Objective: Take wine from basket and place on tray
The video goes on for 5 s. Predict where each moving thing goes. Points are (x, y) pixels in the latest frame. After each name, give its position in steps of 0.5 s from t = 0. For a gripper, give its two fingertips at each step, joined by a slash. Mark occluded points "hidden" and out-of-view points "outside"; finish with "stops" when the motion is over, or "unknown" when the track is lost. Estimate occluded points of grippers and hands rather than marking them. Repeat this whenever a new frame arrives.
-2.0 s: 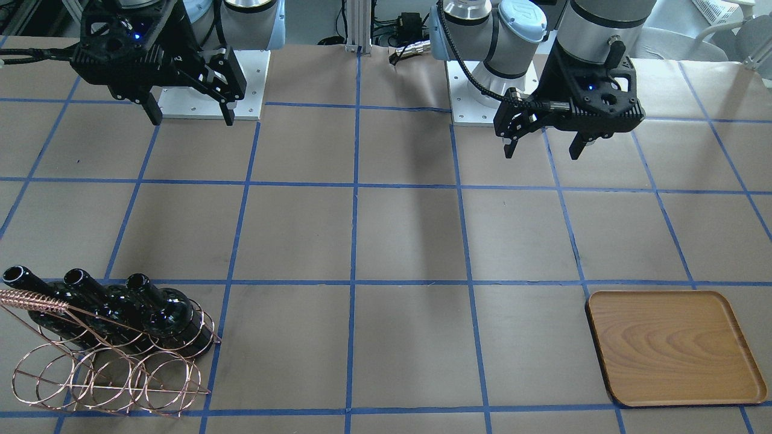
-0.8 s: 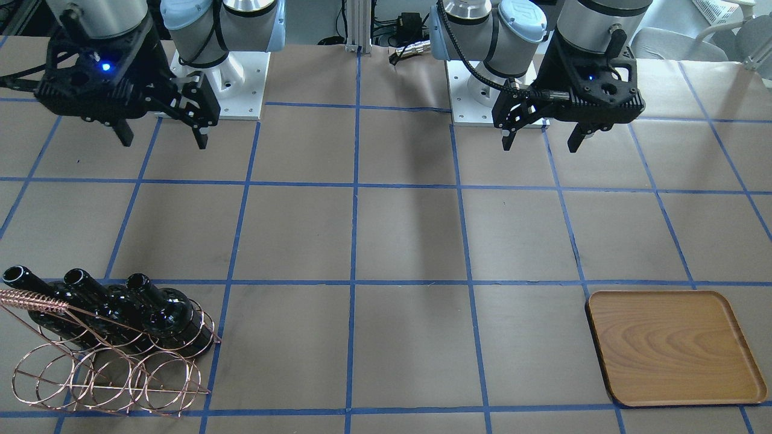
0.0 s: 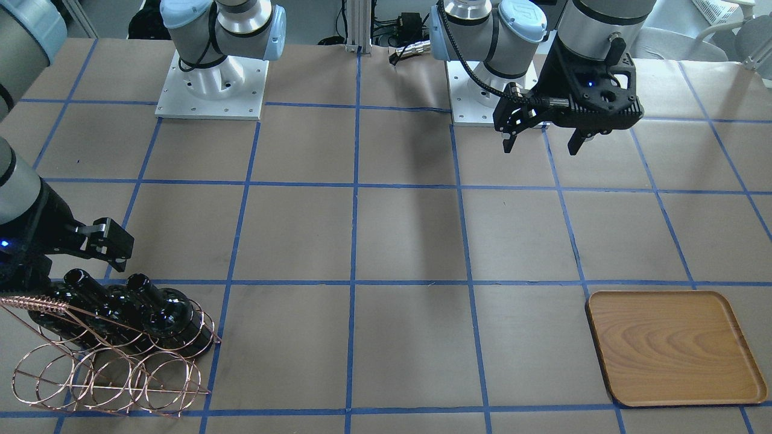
dark wine bottle: (115, 309) (115, 309) (115, 309) (110, 283) (106, 230) (180, 212) (265, 208) (352, 217) (387, 219) (393, 221) (397, 222)
robot's right gripper: (137, 254)/(73, 256) (132, 270)/(73, 272) (119, 272)/(94, 273) (107, 260)/(84, 261) (92, 171)/(66, 171) (151, 135)/(129, 133) (267, 162)/(247, 159) (362, 173)/(344, 169) (402, 174)/(385, 171) (410, 176)/(392, 173) (411, 175)/(392, 172)

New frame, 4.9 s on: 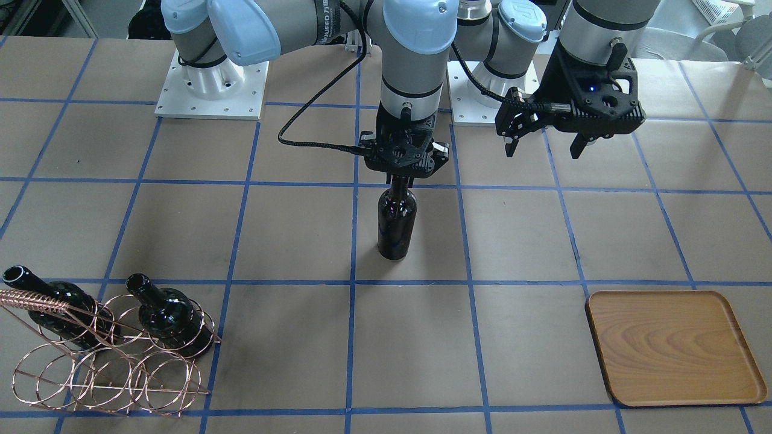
dark wine bottle: (397, 222) (397, 222) (397, 222) (397, 222) (397, 222) (397, 222) (397, 222) (397, 222) (399, 223) (412, 230) (456, 244)
robot's left gripper: (570, 150)/(511, 150) (572, 151)/(513, 150) (563, 151)/(505, 152) (501, 149)/(444, 149) (443, 161)/(391, 158) (426, 173)/(381, 171) (419, 177)/(390, 176) (422, 184)/(393, 184) (420, 188)/(396, 187) (419, 188)/(402, 188) (472, 206)/(454, 205)
robot's right gripper: (410, 175)/(393, 172) (420, 169)/(370, 161) (344, 158)/(288, 151) (230, 135)/(167, 134) (215, 128)/(152, 128) (218, 141)/(157, 141) (215, 141)/(154, 141) (214, 143)/(152, 143) (214, 144)/(152, 143) (212, 148)/(150, 148) (211, 150)/(149, 149)

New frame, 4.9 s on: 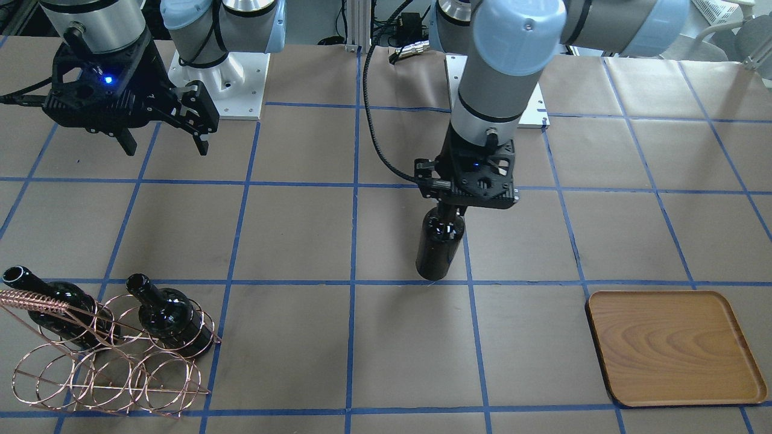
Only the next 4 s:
dark wine bottle: (440, 240) (530, 264) (619, 287) (693, 309) (703, 323) (709, 334) (706, 333) (707, 336) (708, 340)
robot's left gripper: (460, 202)/(441, 201) (557, 236)/(537, 233) (671, 261)/(650, 258) (751, 275)/(729, 270) (770, 294)/(749, 290) (763, 299)/(742, 294) (758, 298)/(737, 293) outside/(730, 277) (743, 226)/(682, 220)

